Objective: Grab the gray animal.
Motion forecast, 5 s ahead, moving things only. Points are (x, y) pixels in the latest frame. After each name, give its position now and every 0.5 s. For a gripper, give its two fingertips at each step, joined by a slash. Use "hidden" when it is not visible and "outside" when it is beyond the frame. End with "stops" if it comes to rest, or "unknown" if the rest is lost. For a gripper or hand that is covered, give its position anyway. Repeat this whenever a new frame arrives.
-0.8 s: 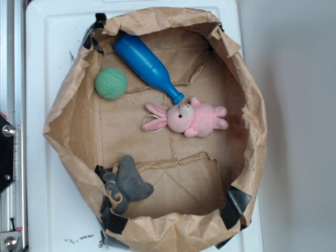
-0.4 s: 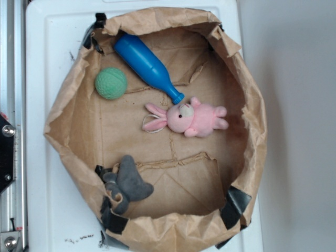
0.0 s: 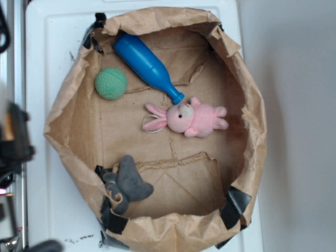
robot gripper: (24, 163)/(33, 151) (85, 165)/(100, 149) (129, 164)/(148, 145) (148, 159)/(165, 140) (155, 168)/(170, 154) (143, 185)/(159, 170) (131, 202)/(148, 186) (115, 196)/(134, 177) (102, 179)/(122, 162) (95, 149)/(112, 138) (89, 131)/(108, 118)

